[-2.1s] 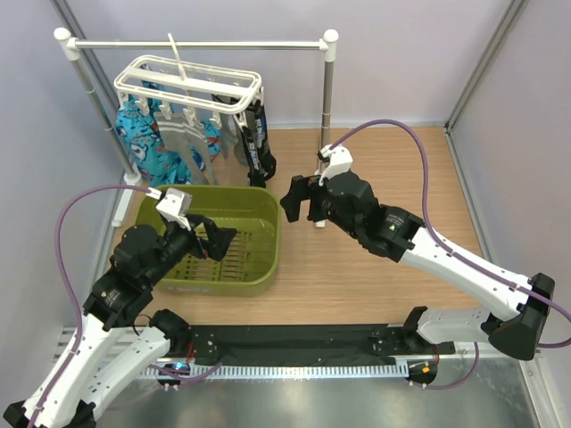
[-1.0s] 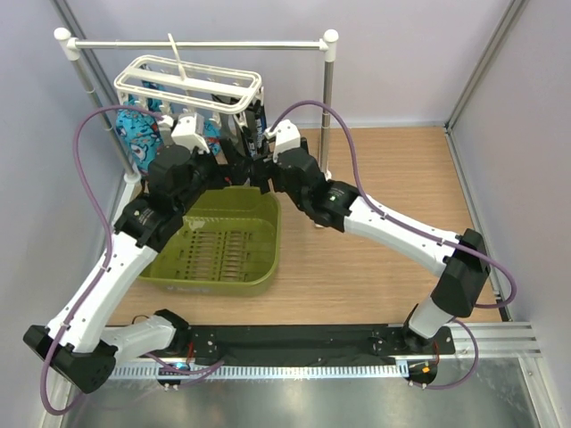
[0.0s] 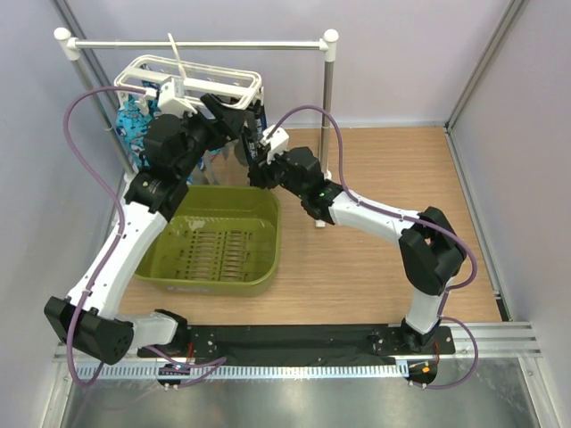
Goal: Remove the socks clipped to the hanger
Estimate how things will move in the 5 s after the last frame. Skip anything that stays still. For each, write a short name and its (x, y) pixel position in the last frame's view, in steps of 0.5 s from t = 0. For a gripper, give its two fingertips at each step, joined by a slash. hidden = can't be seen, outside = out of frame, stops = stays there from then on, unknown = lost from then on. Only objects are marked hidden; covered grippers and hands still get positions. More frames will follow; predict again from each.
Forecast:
white clip hanger: (188, 86) (188, 86) (188, 86) (188, 85) (185, 84) (186, 86) (188, 87) (190, 90) (200, 94) (215, 96) (219, 93)
black and blue sock: (252, 150) (251, 150) (249, 150) (250, 150) (251, 150) (255, 152) (272, 156) (279, 155) (272, 170) (280, 186) (278, 190)
black and blue sock: (261, 142) (260, 142) (260, 142) (261, 142) (261, 142) (261, 142) (264, 145) (266, 150) (270, 151) (281, 152) (283, 152)
grey sock with white stripes: hidden (181, 148) (181, 148) (181, 148) (178, 148) (178, 148) (180, 148) hidden (198, 156) hidden hidden
grey sock with white stripes: (200, 147) (200, 147) hidden hidden hidden hidden hidden (202, 151) (212, 154) hidden (222, 154)
robot's left gripper: (225, 120)/(246, 111) (226, 117)/(250, 110) (231, 117)/(254, 111) (242, 116)/(245, 115) (244, 115)/(246, 114) (243, 114)/(245, 113) (236, 119)/(258, 113) (209, 138)/(240, 131) (183, 148)/(218, 142) (230, 149)/(255, 146) (245, 131)/(261, 129)
robot's right gripper: (251, 169)/(260, 162) (249, 169)/(250, 168) (248, 171)/(249, 170) (249, 172)/(250, 171) (251, 172)/(252, 171) (259, 177)/(260, 176) (280, 158)/(282, 157) (292, 151)/(293, 150) (276, 162)/(277, 161) (289, 190)/(290, 189) (282, 193)/(283, 192)

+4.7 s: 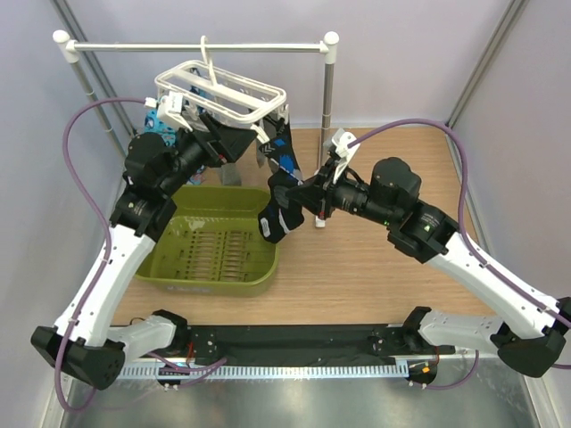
black and blue sock: (281, 187) (276, 193) (273, 196) (272, 197) (271, 197) (271, 197) (270, 196) (270, 196) (270, 196) (257, 195) (238, 207)
robot's left gripper: (235, 134)/(255, 130) (246, 133)/(261, 132) (254, 129)/(264, 130) (257, 126)/(264, 128) (257, 128)/(264, 129) (256, 131)/(261, 123) (255, 129)/(260, 119) (265, 134)/(271, 125) (268, 123)/(268, 123) stops
robot's right gripper: (287, 191)/(288, 190) (278, 192)/(278, 191) (274, 194)/(275, 193) (272, 195)/(273, 194) (272, 195)/(272, 194) (271, 194)/(272, 193) (270, 194)/(270, 193) (270, 194)/(270, 193) (270, 194)/(270, 193) (270, 196)/(270, 195) (238, 197)/(238, 196)

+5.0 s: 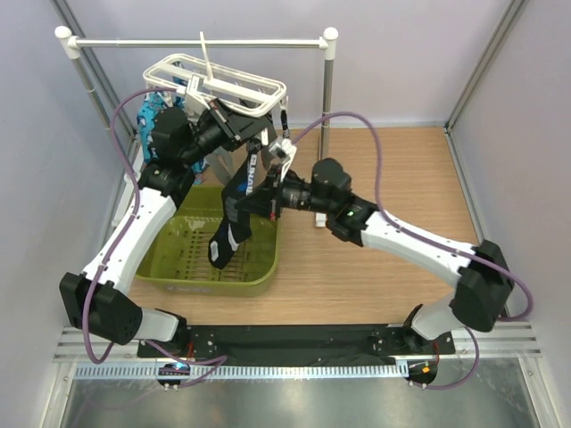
black and blue sock: (236, 211) (250, 231) (255, 238) (255, 238) (255, 238) (242, 247) (232, 256) stops
black and blue sock: (285, 149) (284, 151) (279, 152) (279, 153) (279, 153) (279, 151) (277, 152) (275, 155) (278, 156) (278, 157) (281, 168)
robot's left gripper: (266, 122)/(267, 121) (260, 125)/(261, 124) (254, 127)/(255, 126) (253, 127)/(254, 126) (253, 127)/(254, 126) (253, 127)/(254, 126) (250, 129)/(251, 128) (242, 130)/(243, 129) (231, 153)/(245, 146) (259, 173)/(277, 175) (274, 173)/(289, 176)
robot's right gripper: (236, 204)/(237, 203) (258, 208)/(280, 194) (270, 186)/(295, 172) (273, 182)/(298, 176) (281, 189)/(288, 188) (237, 219)/(243, 217) (274, 181)/(300, 169) (270, 179)/(295, 165) (274, 156)/(274, 155) stops

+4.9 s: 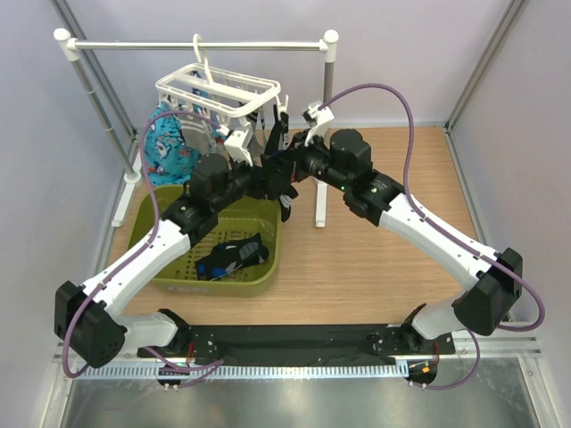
black and blue sock: (281, 168) (282, 173) (282, 175) (283, 175) (284, 176) (285, 177) (255, 199) (216, 228) (182, 254) (185, 253) (186, 252)
grey sock with white stripes: (211, 150) (211, 150) (211, 150) (211, 150) (211, 150) (213, 150) (215, 150) (216, 150) (218, 150) stops
robot's left gripper: (272, 172)/(291, 177) (282, 175)/(283, 176) (284, 180)/(285, 181) (287, 182)/(288, 183) (288, 184)/(289, 184) (288, 184)/(289, 184) (272, 190)/(272, 190) (198, 182)/(199, 182) (179, 208)/(208, 196) (174, 154)/(198, 140) (176, 143)/(188, 129)
robot's right gripper: (272, 158)/(273, 157) (272, 144)/(295, 138) (274, 114)/(300, 110) (271, 116)/(296, 112) (274, 111)/(291, 108) (277, 105)/(285, 103) (276, 105)/(285, 104) (276, 108)/(284, 107) (277, 117)/(299, 112) (282, 165)/(310, 152) (232, 180)/(254, 165)

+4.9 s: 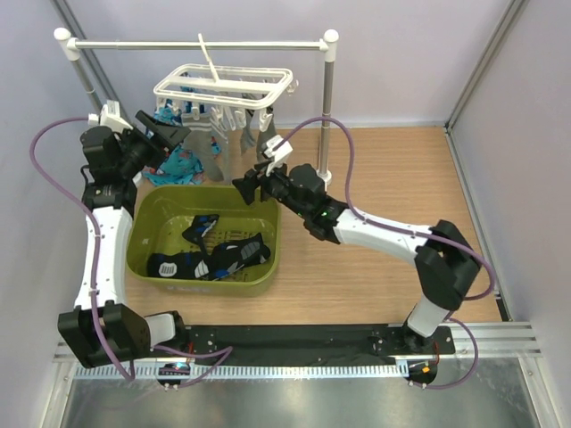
grey sock with white stripes: (206, 150) (208, 151) (209, 151) (217, 153) (217, 155) (217, 155) (224, 155) (228, 155) (227, 155) (229, 157) (231, 160)
grey sock with white stripes: (222, 149) (223, 149) (224, 149) (215, 149) (209, 150) (209, 150) (209, 149) (211, 148) (211, 148) (211, 148) hidden
robot's left gripper: (176, 144)/(188, 129) (188, 154)/(198, 142) (193, 155)/(206, 144) (195, 170)/(213, 162) (212, 178)/(232, 173) (222, 177)/(222, 177) (220, 180)/(221, 179) (214, 164)/(232, 162) (220, 158)/(237, 157) (227, 151)/(228, 151) (224, 157)/(225, 157)
robot's right gripper: (234, 181)/(255, 166) (217, 165)/(238, 150) (224, 145)/(225, 145) (225, 154)/(225, 153) (221, 156)/(222, 155) (218, 161)/(219, 160) (219, 158)/(235, 152) (246, 155)/(264, 148) (265, 155)/(283, 145) (267, 150)/(286, 141) (202, 122)/(226, 114)

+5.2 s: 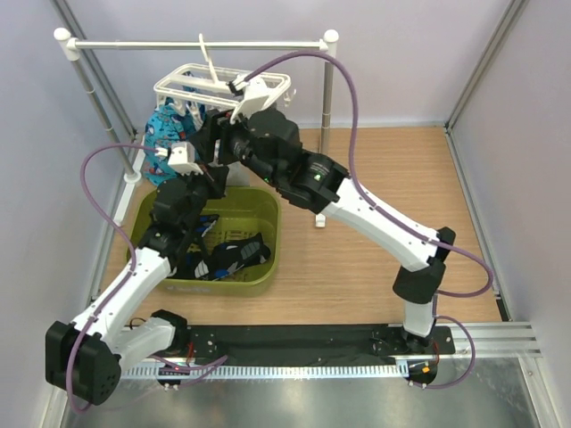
grey sock with white stripes: (230, 160) (227, 161) (228, 161) (228, 161) (220, 175) (210, 189) (217, 241) (217, 247) stops
grey sock with white stripes: hidden (203, 150) (204, 147) (204, 147) (207, 148) (209, 149) (221, 150) (218, 150) (224, 154) (222, 156) (214, 157)
robot's left gripper: (225, 166)/(226, 166) (222, 171)/(222, 170) (224, 171)/(225, 171) (225, 171)/(225, 171) (226, 173)/(226, 173) (207, 183)/(207, 183) (194, 214)/(209, 209) (200, 175)/(224, 168) (204, 159)/(228, 151) (206, 157)/(233, 146) (218, 159)/(218, 159)
robot's right gripper: (192, 136)/(217, 129) (199, 136)/(224, 132) (208, 120)/(230, 120) (207, 116)/(228, 117) (218, 106)/(221, 107) (221, 110)/(224, 110) (228, 108)/(231, 109) (231, 111)/(234, 112) stops

